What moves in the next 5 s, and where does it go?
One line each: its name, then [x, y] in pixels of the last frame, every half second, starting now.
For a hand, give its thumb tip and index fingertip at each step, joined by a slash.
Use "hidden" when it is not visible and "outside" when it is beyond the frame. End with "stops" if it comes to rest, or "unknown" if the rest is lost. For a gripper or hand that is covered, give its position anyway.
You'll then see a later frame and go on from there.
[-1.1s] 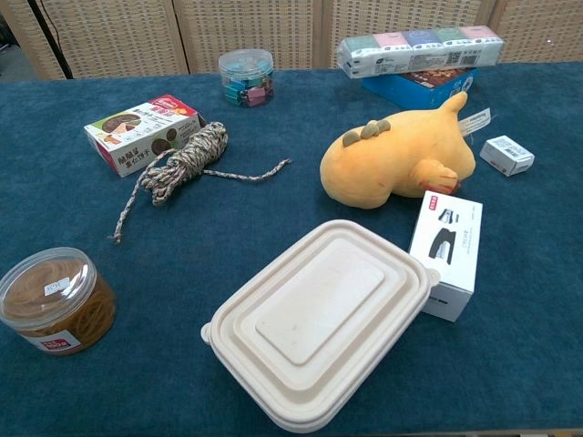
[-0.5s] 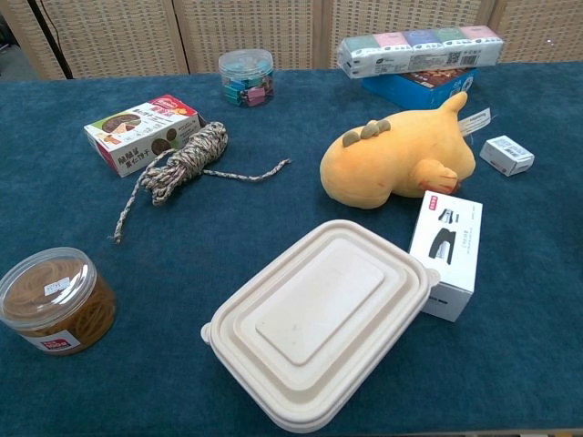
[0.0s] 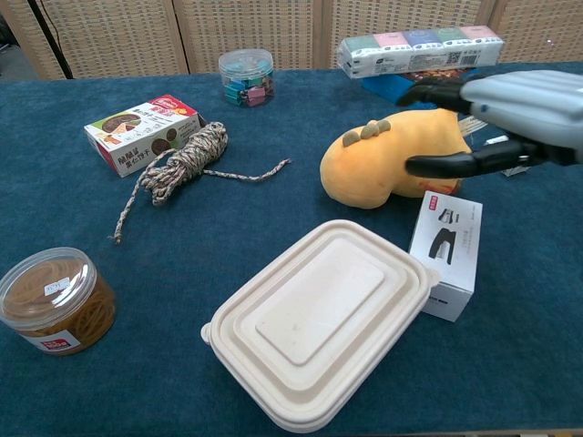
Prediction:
robot hand: [407, 166]/[398, 102] [267, 163]/[280, 107] [250, 123]/[272, 83] [240, 142]/[264, 100] [266, 142]/[287, 103] [301, 125]/[321, 92] [292, 125]/[311, 92] [266, 139]/[286, 103] [299, 129]/[318, 98] [323, 109]/[342, 83] [262, 139]/[281, 100]

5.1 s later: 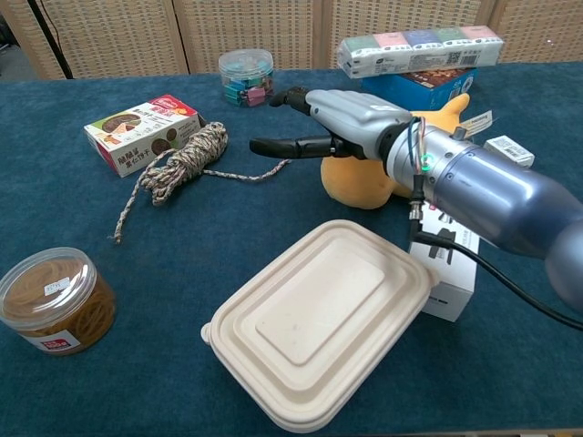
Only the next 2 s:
yellow plush dinosaur: [399, 157] [403, 157] [419, 146] [411, 150] [400, 156]
robot hand: [251, 145]/[271, 104] [292, 145]/[312, 111] [361, 111]/[381, 89] [360, 95]/[377, 77] [421, 91]/[428, 44]

